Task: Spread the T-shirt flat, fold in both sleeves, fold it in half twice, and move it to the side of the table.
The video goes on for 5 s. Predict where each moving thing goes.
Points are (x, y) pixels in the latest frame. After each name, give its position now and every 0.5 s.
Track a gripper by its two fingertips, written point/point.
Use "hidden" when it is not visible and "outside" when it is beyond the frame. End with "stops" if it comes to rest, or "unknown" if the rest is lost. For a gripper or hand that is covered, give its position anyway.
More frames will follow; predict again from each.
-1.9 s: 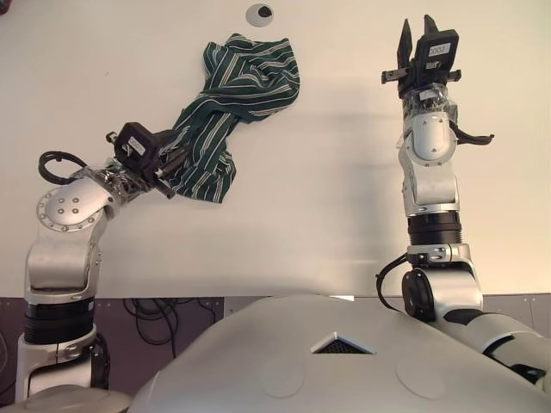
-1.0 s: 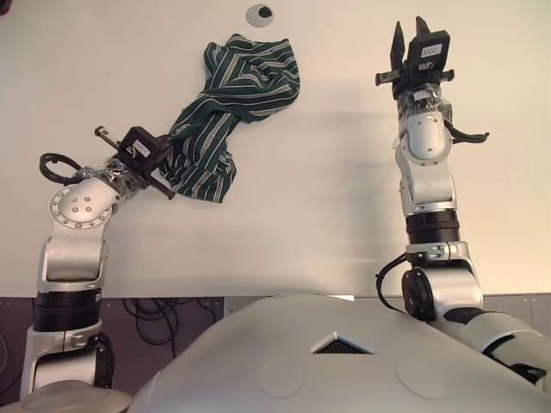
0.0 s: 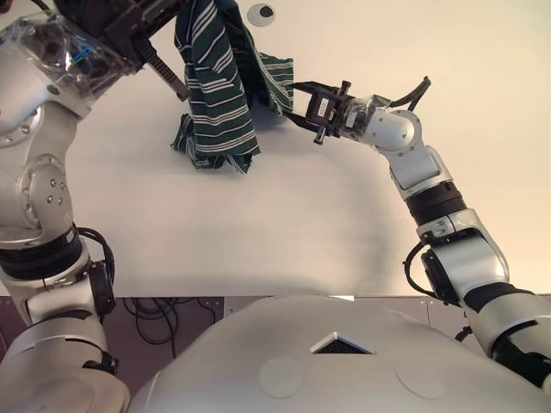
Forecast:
green striped T-shirt: (229, 88) (228, 85) (228, 80) (237, 57) (267, 7) (294, 15) (297, 89) (296, 136) (293, 142) (292, 147) (291, 152)
left gripper: (200, 0)/(203, 3) outside outside outside outside outside outside (226, 21)/(227, 27) (233, 48)/(232, 58) (221, 83)/(223, 92) (209, 118)/(214, 126)
right gripper: (283, 113)/(290, 85) (276, 109)/(282, 86) (282, 88)/(284, 78) (314, 36)/(316, 32) outside outside outside (371, 9)/(371, 5) (349, 33)/(350, 26) (352, 68)/(354, 62) (355, 104)/(359, 97)

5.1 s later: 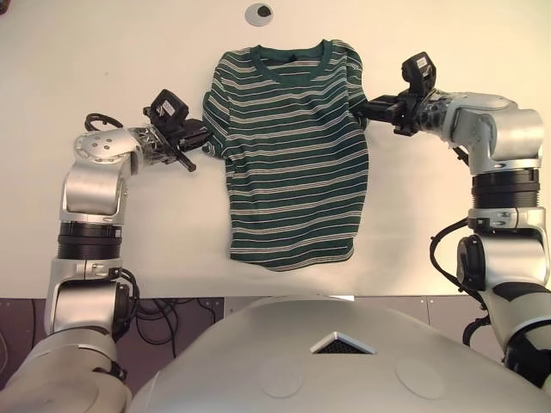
green striped T-shirt: (291, 153) (293, 143) (244, 114) (244, 114) (244, 111) (246, 102) (247, 94) (247, 91) (247, 91) (247, 92) (244, 100)
left gripper: (207, 125)/(213, 133) (217, 130)/(220, 134) (160, 72)/(167, 82) (223, 155)/(227, 166) (263, 191)/(265, 202) (270, 157)/(270, 163) (276, 124)/(276, 128) (276, 107)/(277, 112) (272, 103)/(273, 107) (255, 122)/(256, 127) (200, 151)/(201, 156)
right gripper: (356, 111)/(360, 104) (363, 89)/(366, 83) (388, 0)/(408, 0) (358, 75)/(372, 71) (329, 136)/(339, 129) (302, 175)/(311, 168) (273, 181)/(281, 174) (276, 150)/(285, 143) (301, 110)/(313, 103) (331, 85)/(345, 77) (313, 142)/(322, 138)

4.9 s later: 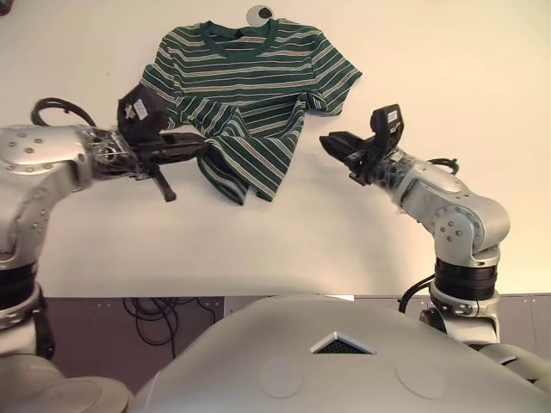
green striped T-shirt: (245, 98) (239, 110) (241, 109) (239, 109) (239, 109) (239, 109) (243, 115) (244, 117) (259, 119) (309, 124) (303, 126)
left gripper: (208, 140)/(208, 145) (172, 196)/(173, 200) (187, 183)/(189, 191) (177, 157)/(186, 166) (186, 154)/(195, 164) (236, 198)/(241, 209) (285, 174)/(291, 188) (216, 130)/(225, 139) (157, 121)/(169, 127) (182, 141)/(194, 147) (226, 159)/(233, 168)
right gripper: (319, 138)/(329, 133) (288, 160)/(295, 157) (293, 123)/(298, 118) (295, 121)/(299, 116) (368, 82)/(374, 77) (331, 87)/(339, 81) (311, 118)/(318, 113) (285, 173)/(289, 169) (302, 194)/(304, 190) (395, 169)/(397, 165) (367, 155)/(370, 150)

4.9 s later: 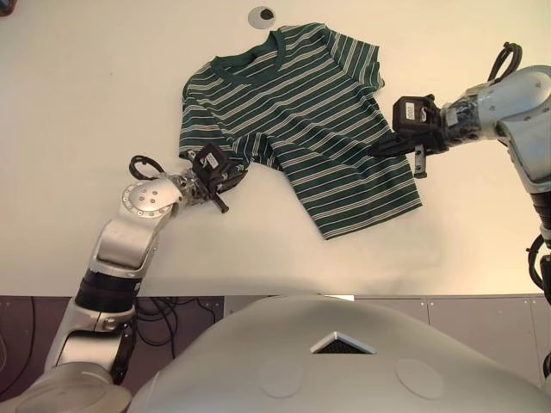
green striped T-shirt: (303, 126) (301, 126) (301, 126) (301, 126) (295, 124) (289, 122) (286, 122) (288, 122) (288, 122) (294, 118) (304, 111)
left gripper: (241, 163)/(248, 170) (166, 145)/(174, 157) (201, 154)/(209, 164) (237, 162)/(244, 171) (212, 151)/(217, 158) (186, 141)/(189, 145) (164, 118)/(168, 124) (163, 101)/(173, 112) (230, 160)/(237, 170) (261, 104)/(265, 111) (260, 51)/(263, 57)
right gripper: (368, 154)/(370, 149) (364, 159)/(367, 155) (364, 159)/(367, 154) (364, 158)/(367, 154) (362, 159)/(364, 154) (360, 159)/(362, 155) (357, 158)/(359, 153) (354, 152)/(356, 147) (348, 149)/(351, 144) (331, 173)/(334, 169) (333, 162)/(336, 158)

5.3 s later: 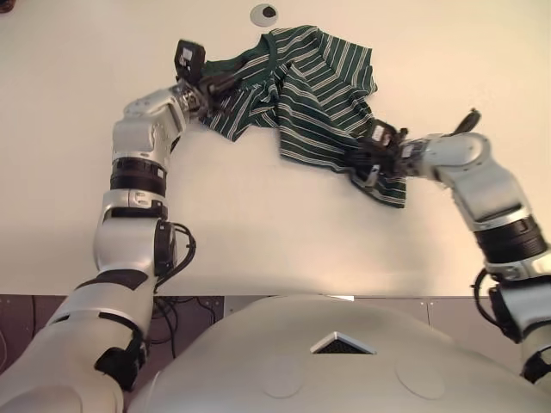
green striped T-shirt: (308, 109) (331, 138) (331, 138) (332, 139) (333, 139) (319, 167) (316, 172) (324, 168) (364, 146) (373, 141) (360, 152)
left gripper: (238, 75)/(241, 81) (237, 104)/(242, 109) (206, 108)/(215, 112) (182, 129)/(195, 130) (208, 140)/(220, 144) (200, 132)/(213, 137) (200, 150)/(210, 156) (207, 140)/(216, 146) (206, 119)/(217, 126) (210, 112)/(222, 119) (212, 123)/(223, 128)
right gripper: (343, 159)/(346, 155) (380, 222)/(381, 218) (340, 202)/(342, 197) (327, 208)/(329, 203) (329, 168)/(331, 163) (310, 251)/(311, 246) (316, 160)/(320, 155) (355, 75)/(359, 70) (420, 70)/(424, 65) (350, 105)/(355, 101) (293, 189)/(296, 183)

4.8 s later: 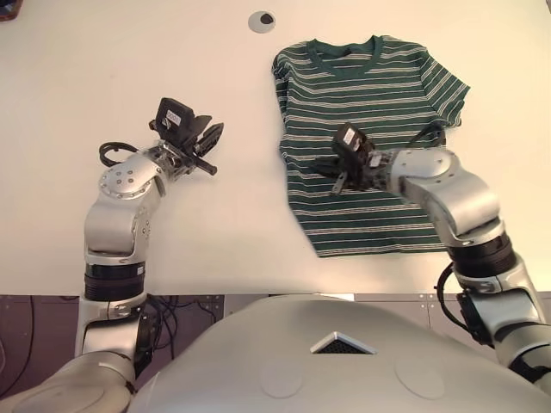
green striped T-shirt: (368, 144) (346, 164) (343, 165) (343, 165) (343, 165) (338, 162) (332, 158) (332, 158) (332, 158) (327, 163) (322, 167)
left gripper: (212, 117)/(223, 123) (213, 131)/(224, 136) (225, 102)/(234, 109) (245, 105)/(251, 116) (264, 109)/(267, 122) (237, 80)/(242, 93) (209, 51)/(216, 65) (260, 108)/(263, 127) (273, 197)/(275, 212) (240, 160)/(243, 170) (206, 122)/(211, 128)
right gripper: (308, 167)/(312, 162) (269, 221)/(272, 216) (281, 181)/(284, 176) (291, 171)/(294, 166) (301, 162)/(305, 157) (308, 164)/(312, 160) (315, 167)/(319, 163) (319, 137)/(325, 132) (330, 120)/(336, 115) (339, 103)/(346, 99) (349, 87)/(357, 83)

